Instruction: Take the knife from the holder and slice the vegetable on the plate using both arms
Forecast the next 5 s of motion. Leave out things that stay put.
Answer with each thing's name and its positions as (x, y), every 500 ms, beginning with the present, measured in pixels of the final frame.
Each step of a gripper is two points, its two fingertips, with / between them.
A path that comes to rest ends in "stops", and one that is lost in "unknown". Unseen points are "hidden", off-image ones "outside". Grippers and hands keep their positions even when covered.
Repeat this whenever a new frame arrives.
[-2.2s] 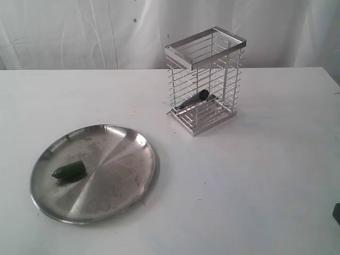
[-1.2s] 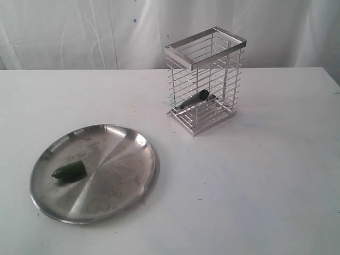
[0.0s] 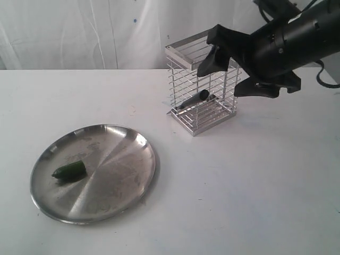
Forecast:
black-handled knife: (191, 102) (191, 102) (191, 102) (191, 102) (190, 103) (191, 96) (198, 90) (184, 90) (123, 141) (108, 155) (105, 161)
wire knife holder: (205, 81) (205, 81) (205, 81) (204, 81) (200, 81) (190, 80) (187, 79) stops
robot's right gripper: (198, 74)/(231, 93) (184, 89)/(213, 105) (178, 100)/(194, 109) (182, 103)/(195, 109) (188, 102)/(196, 105) (191, 87)/(199, 90) (206, 76)/(215, 77) (204, 85)/(214, 83) (130, 157)/(140, 148) (119, 172)/(128, 164) (110, 176)/(119, 168)

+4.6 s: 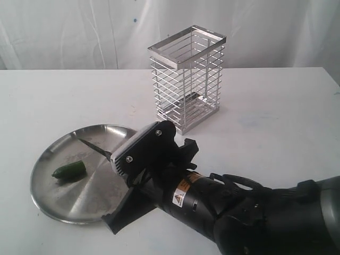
black-handled knife: (108, 156) (104, 162) (100, 169) (108, 162) (119, 153) (112, 140) (112, 134) (116, 130) (122, 127) hidden (126, 158)
green cucumber: (70, 171) (71, 168) (72, 165) (72, 164) (72, 164) (72, 164) (72, 164) (72, 163) (78, 164) (85, 176) (88, 181)
robot's left gripper: outside outside outside outside (45, 140)/(66, 165) (61, 151)/(66, 182) (71, 151)/(74, 180) (72, 156)/(75, 172) (76, 162)/(86, 172) (76, 180)/(94, 186) (56, 158)/(78, 169)
robot's right gripper: (118, 171)/(128, 163) (102, 179)/(111, 171) (102, 182)/(112, 176) (106, 176)/(117, 171) (116, 168)/(127, 164) (107, 151)/(119, 148) (116, 148)/(128, 144) (117, 145)/(129, 141) (125, 143)/(137, 139) (118, 160)/(129, 154) (124, 165)/(134, 158)

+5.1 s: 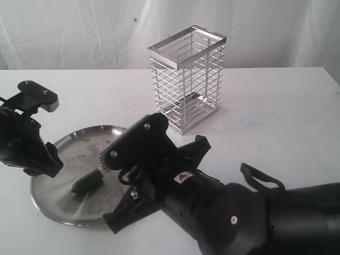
black-handled knife: (126, 158) (124, 168) (115, 184) (114, 184) (113, 185) (112, 185) (114, 186) (115, 187) (115, 187) (112, 187) (112, 188)
robot's left gripper: (41, 156)/(66, 168) (35, 154)/(63, 157) (38, 153)/(66, 155) (38, 152)/(67, 153) (38, 152)/(67, 154) (38, 152)/(67, 154) (38, 152)/(67, 154) (46, 150)/(72, 149) (75, 145)/(77, 145) (91, 152)/(93, 152) (90, 155)/(92, 154)
robot's right gripper: (130, 170)/(140, 162) (131, 187)/(141, 179) (122, 202)/(132, 194) (121, 199)/(131, 192) (115, 210)/(126, 202) (118, 204)/(128, 197) (120, 204)/(131, 197) (121, 206)/(132, 199) (122, 209)/(132, 201) (118, 209)/(128, 202) (119, 212)/(129, 204)

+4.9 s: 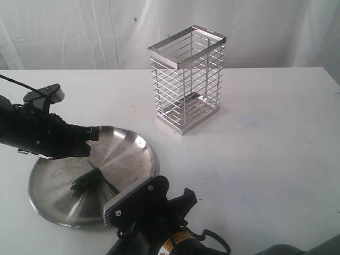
black-handled knife: (112, 188) (112, 188) (112, 188) (112, 189) (112, 190) (112, 192) (112, 192) (112, 192) (112, 194) (112, 198) (108, 201)
round steel plate: (91, 176) (91, 176) (91, 176) (91, 177) (90, 177) (90, 177) (90, 177) (90, 177) (90, 178) (89, 179) (85, 182)
green cucumber: (87, 180) (87, 180) (87, 180) (87, 180) (87, 180) (87, 182) (86, 182) (86, 182) (86, 183) (86, 186) (81, 189)
robot's left gripper: (90, 152)/(92, 151) (90, 172)/(92, 171) (79, 132)/(80, 131) (82, 145)/(83, 145) (92, 161)/(93, 161) (90, 164)/(92, 163) (88, 163)/(90, 163) (89, 159)/(90, 158) (96, 168)/(98, 168) (91, 156)/(92, 156) (67, 193)/(78, 195)
robot's right gripper: (119, 211)/(129, 204) (119, 213)/(129, 206) (119, 214)/(129, 207) (119, 215)/(129, 207) (119, 215)/(129, 208) (121, 218)/(130, 211) (120, 219)/(130, 211) (120, 219)/(130, 212) (122, 221)/(131, 214) (123, 228)/(133, 221) (112, 240)/(121, 232)

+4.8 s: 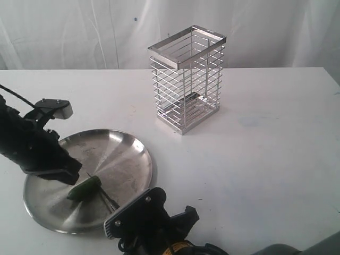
black-handled knife: (111, 201) (102, 201) (94, 201) (85, 201) (86, 203) (87, 205) (87, 206) (83, 204) (71, 196) (78, 205) (82, 210)
round steel plate: (88, 181) (81, 183) (75, 185) (69, 188) (68, 188) (68, 188) (67, 188) (66, 189) (62, 189) stops
green cucumber: (84, 189) (77, 190) (69, 191) (61, 193) (61, 194) (61, 195) (60, 195) (59, 196) (54, 196) (56, 198) (57, 199)
robot's left gripper: (78, 179)/(79, 179) (63, 191)/(81, 193) (45, 192)/(65, 199) (46, 203)/(67, 210) (47, 202)/(67, 209) (50, 203)/(65, 208) (50, 204)/(65, 208) (49, 205)/(64, 209) (46, 206)/(61, 211) stops
robot's right gripper: (123, 236)/(133, 229) (103, 238)/(113, 230) (106, 242)/(115, 234) (103, 243)/(112, 234) (107, 253)/(117, 244) outside/(118, 248) outside outside (87, 251)/(97, 242) outside outside

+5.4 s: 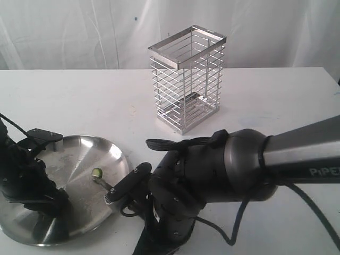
black-handled knife: (114, 190) (114, 190) (104, 181) (82, 194) (82, 195) (82, 196) (81, 197) stops
robot's left gripper: (46, 208)/(62, 212) (46, 193)/(72, 199) (41, 168)/(69, 174) (39, 163)/(68, 169) (39, 163)/(68, 170) (39, 171)/(68, 176) (40, 170)/(70, 175) (56, 162)/(57, 162) (61, 168)/(63, 168) (70, 177)/(72, 177) (74, 182)/(76, 182)
robot's right gripper: (160, 250)/(168, 240) (158, 240)/(165, 230) (141, 226)/(149, 216) (120, 236)/(129, 226) (117, 235)/(126, 225) (113, 231)/(122, 221) (116, 237)/(124, 228) stops

